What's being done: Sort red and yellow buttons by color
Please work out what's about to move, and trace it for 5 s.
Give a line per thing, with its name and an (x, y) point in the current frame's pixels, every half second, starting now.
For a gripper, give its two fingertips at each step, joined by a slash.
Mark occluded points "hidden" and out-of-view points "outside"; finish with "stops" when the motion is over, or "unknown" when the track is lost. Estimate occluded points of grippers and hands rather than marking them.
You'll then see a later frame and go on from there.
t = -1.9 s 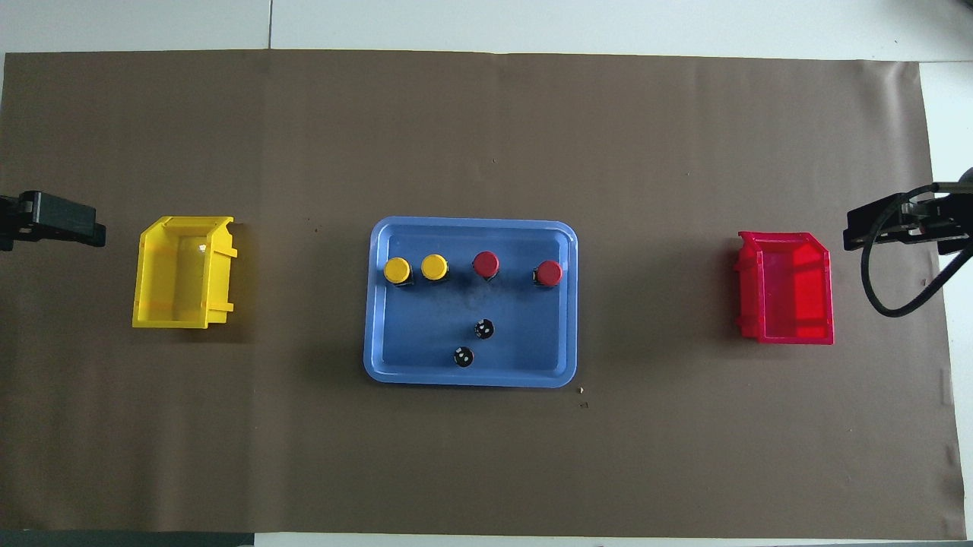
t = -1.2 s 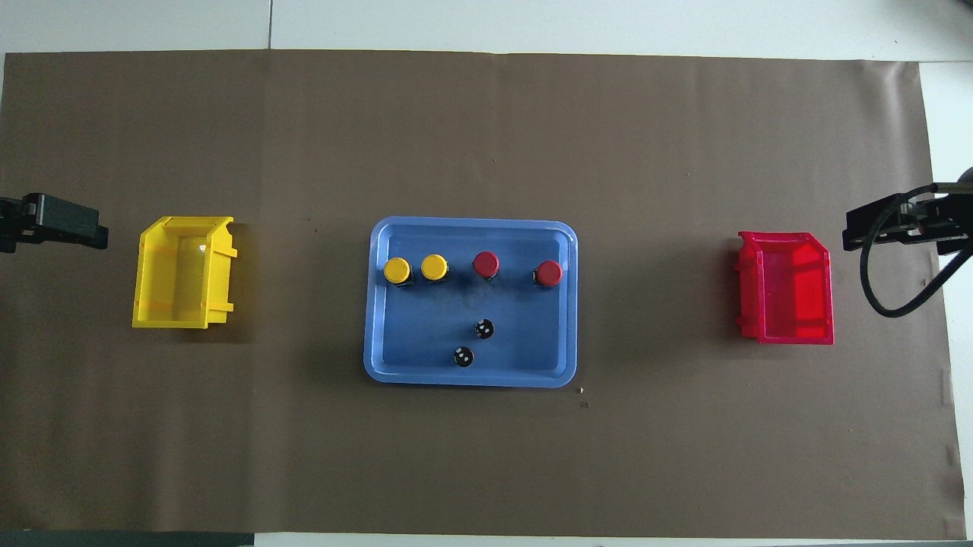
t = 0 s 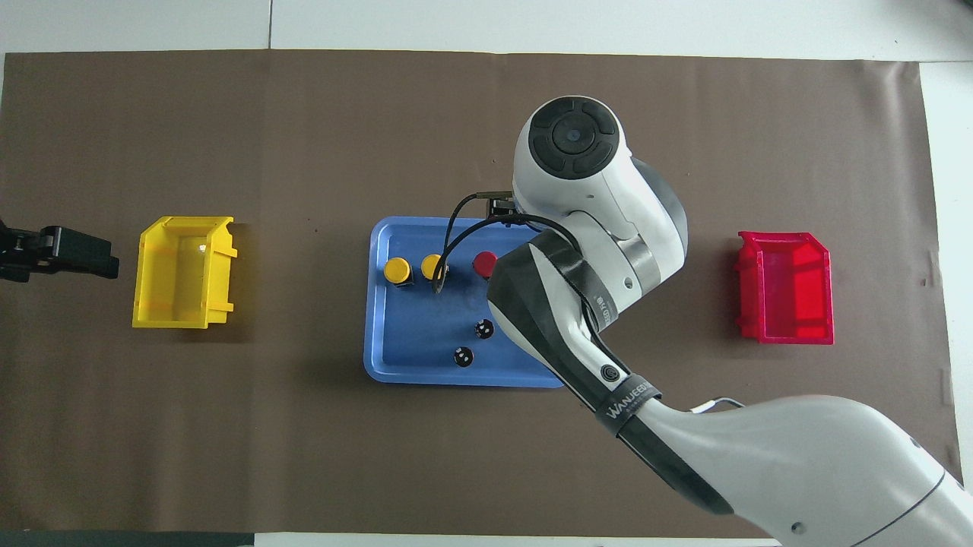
red button: hidden (547, 273) hidden hidden hidden (800, 258) (796, 285) (789, 302) (788, 302) hidden (788, 302)
yellow button: (398, 270) (398, 270) (398, 270) (398, 270) (398, 270) (398, 270) (398, 270) (396, 270) (320, 255) (204, 250) (164, 267)
robot's left gripper: (107, 266)/(23, 271) (111, 272)/(29, 277) (112, 276)/(29, 281) (124, 263)/(43, 268) (338, 248)/(274, 261) (404, 256)/(360, 267) (413, 260)/(369, 270) (409, 266)/(376, 274) (356, 250)/(329, 255) (204, 238)/(175, 238) (159, 258)/(131, 259)
robot's right gripper: (573, 219)/(512, 217) (576, 252)/(521, 252) (573, 264)/(529, 264) (566, 268)/(542, 268) (710, 217)/(680, 220) (833, 243)/(804, 248) (826, 271)/(799, 277) (801, 295)/(776, 299) (811, 294)/(777, 301) (820, 245)/(767, 255) (582, 225)/(527, 222)

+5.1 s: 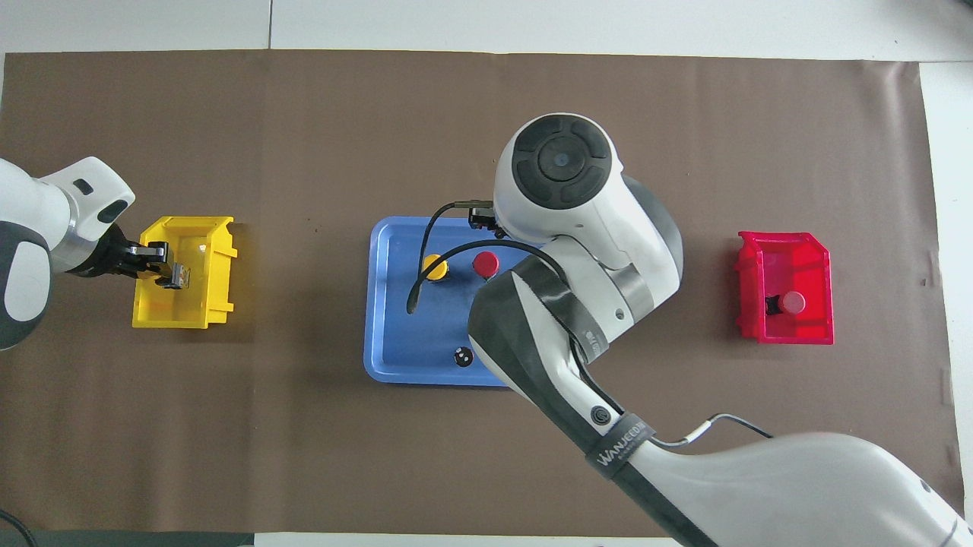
red button: (485, 264) hidden hidden hidden hidden (718, 217) (774, 242) (794, 261) (789, 267) stops
yellow button: (163, 273) (178, 283) (181, 284) (181, 284) (181, 284) hidden (181, 284) stops
yellow button: (435, 267) (435, 267) (435, 267) (435, 267) (435, 267) (435, 267) (435, 267) (435, 267) (359, 244) (255, 227) (166, 228)
robot's left gripper: (165, 268)/(137, 269) (188, 283)/(163, 284) (191, 279)/(156, 280) (140, 239)/(67, 236) (207, 215)/(129, 214) (421, 256)/(363, 263) (450, 250)/(396, 262) (447, 258)/(418, 265) (399, 237)/(375, 243) (192, 205)/(166, 204) (164, 220)/(140, 219)
robot's right gripper: (546, 227)/(494, 224) (510, 239)/(462, 236) (513, 254)/(469, 253) (507, 263)/(473, 261) (549, 224)/(523, 222) (792, 208)/(761, 210) (835, 217)/(807, 223) (821, 248)/(795, 254) (813, 252)/(787, 258) (806, 257)/(779, 263) (832, 251)/(792, 259)

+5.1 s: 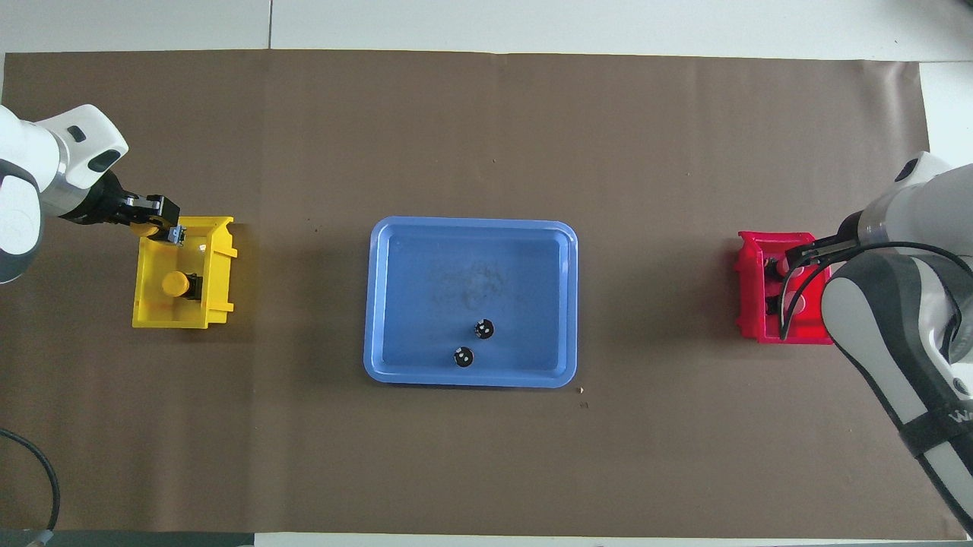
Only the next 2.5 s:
yellow button: (157, 228) (172, 242) (180, 250) stops
robot's left gripper: (165, 223)/(141, 221) (179, 238)/(156, 237) (189, 244)/(164, 242) (185, 230)/(148, 228) (151, 201)/(84, 195) (99, 217)/(17, 205)
robot's right gripper: (840, 246)/(799, 255) (940, 241)/(859, 256) outside/(918, 256) outside/(911, 250) outside/(900, 247) outside/(900, 245)

